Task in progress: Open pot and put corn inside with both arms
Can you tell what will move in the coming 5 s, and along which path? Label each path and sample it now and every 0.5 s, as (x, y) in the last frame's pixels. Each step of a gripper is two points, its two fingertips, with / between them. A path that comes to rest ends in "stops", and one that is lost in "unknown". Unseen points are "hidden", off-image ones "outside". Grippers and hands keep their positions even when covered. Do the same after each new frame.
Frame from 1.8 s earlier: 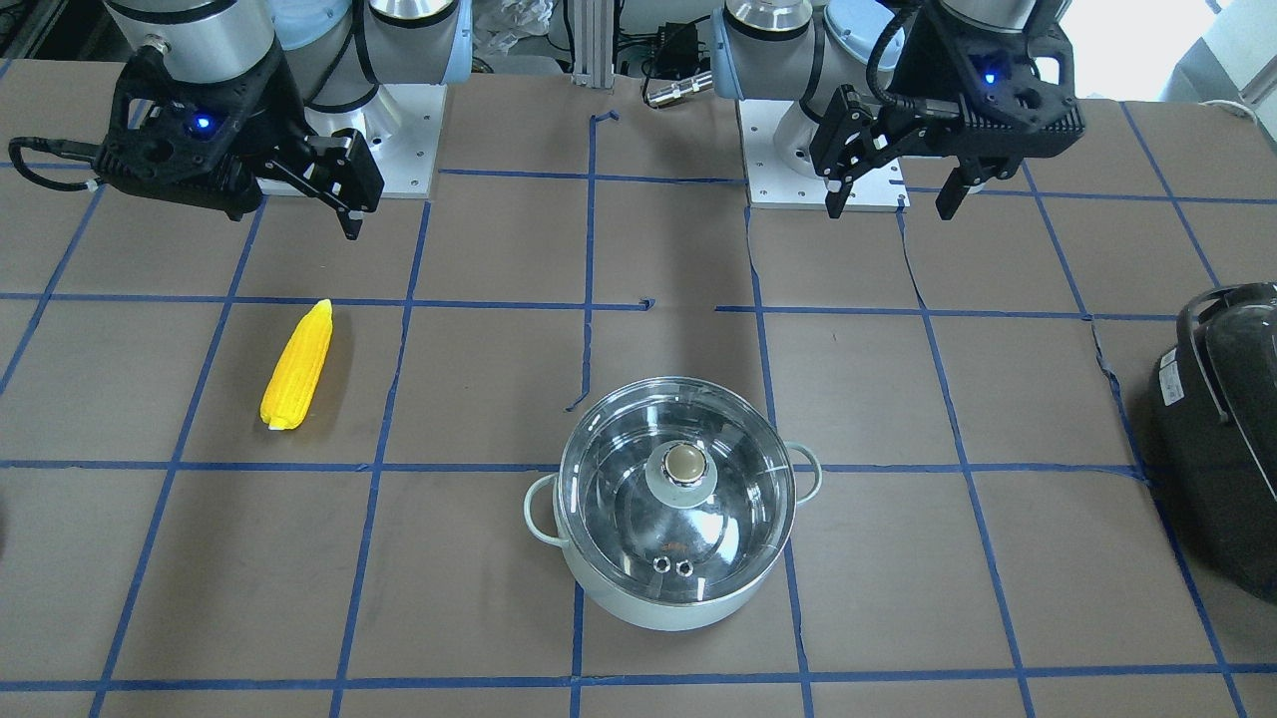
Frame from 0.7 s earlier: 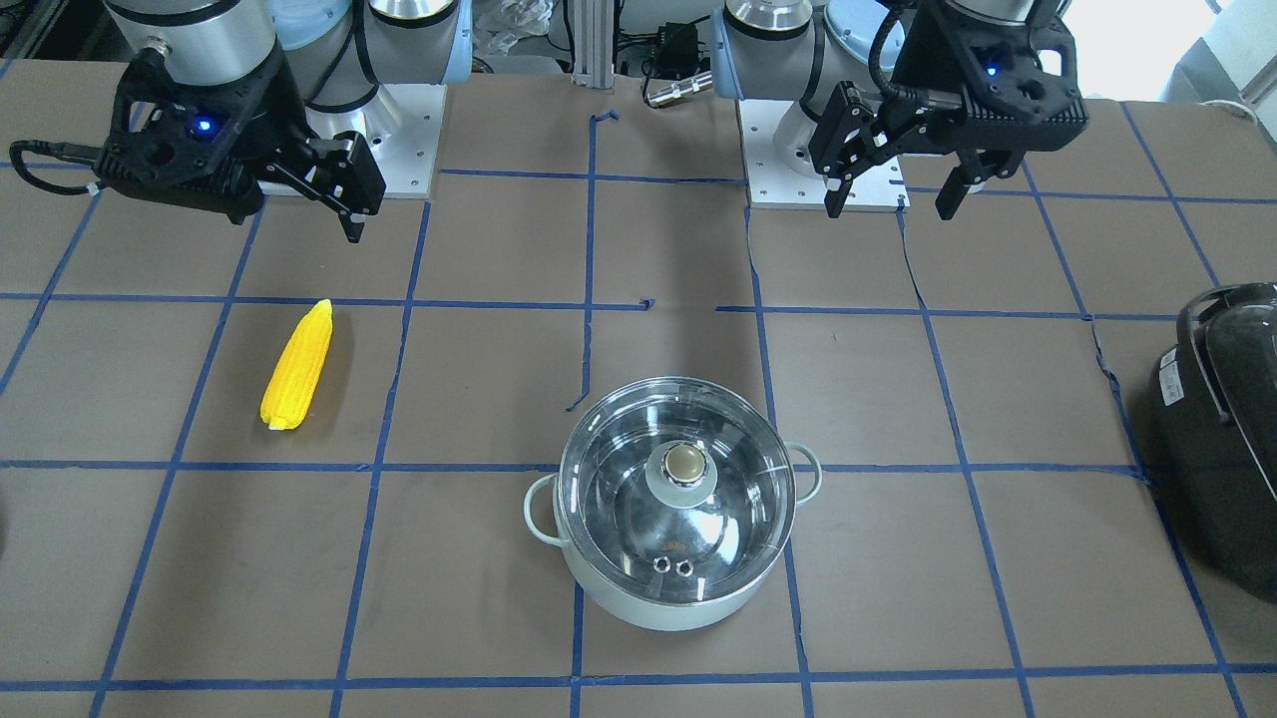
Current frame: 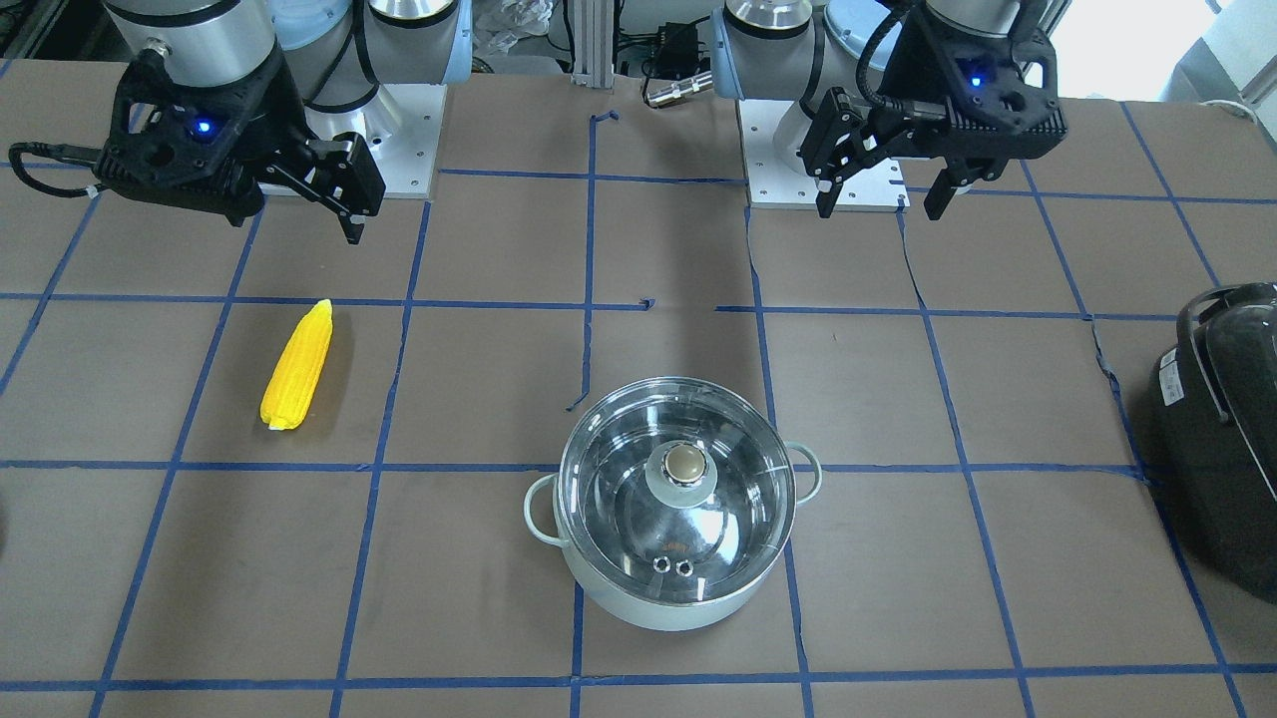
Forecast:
glass pot lid: (676, 487) (676, 487) (676, 487) (676, 487) (676, 487) (676, 487) (676, 487) (678, 487) (680, 487) (694, 486) (823, 477)
robot's left gripper: (924, 214)/(826, 212) (926, 215)/(827, 213) (924, 218)/(826, 217) (913, 237)/(815, 233) (818, 341)/(719, 337) (747, 431)/(654, 432) (734, 450)/(647, 452) (721, 467)/(642, 468) (705, 473)/(653, 473) (717, 463)/(667, 463) (854, 456)/(802, 459)
robot's right gripper: (353, 236)/(246, 219) (349, 235)/(242, 217) (346, 234)/(239, 216) (338, 239)/(229, 219) (242, 276)/(138, 247) (141, 337)/(60, 302) (252, 352)/(180, 325) (314, 379)/(248, 358) (344, 363)/(283, 343) (331, 364)/(270, 344) (322, 382)/(282, 367)

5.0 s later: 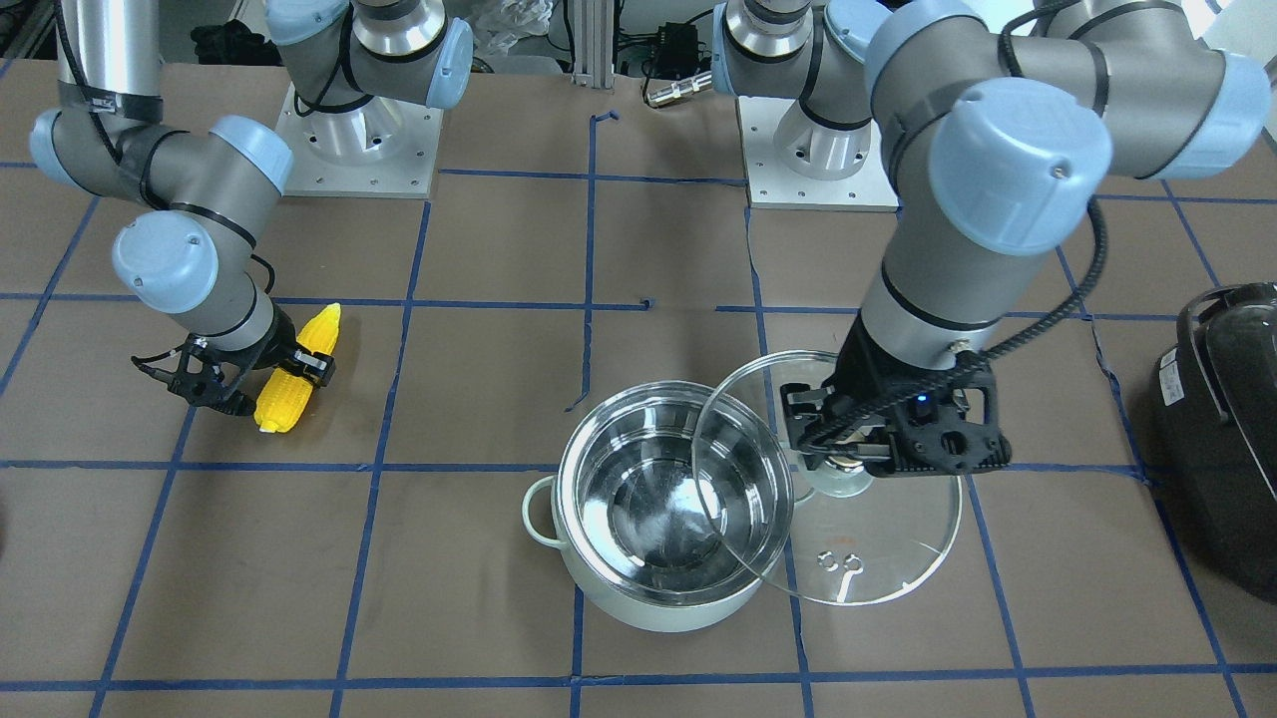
yellow corn cob: (297, 371) (266, 407) (398, 467) (553, 505) (621, 507) (690, 509) (678, 510) (666, 511) stops
glass pot lid: (826, 477) (929, 482) (972, 481) stops
robot's left gripper: (858, 457)/(807, 459) (998, 472)/(953, 473) (1010, 472)/(972, 474) (999, 464)/(963, 467) (1000, 462)/(964, 465) (1001, 462)/(965, 465) (1002, 461)/(967, 465) (1003, 461)/(968, 464) (1008, 461)/(969, 465) (1049, 440)/(978, 447) (959, 377)/(872, 382)
robot's right gripper: (321, 382)/(282, 367) (279, 426)/(246, 414) (417, 476)/(382, 468) (623, 508)/(587, 502) (687, 500)/(653, 498) (688, 497)/(656, 499) (700, 493)/(636, 497) (671, 472)/(577, 473) (477, 409)/(371, 393) (361, 303)/(256, 289) (351, 259)/(246, 253)

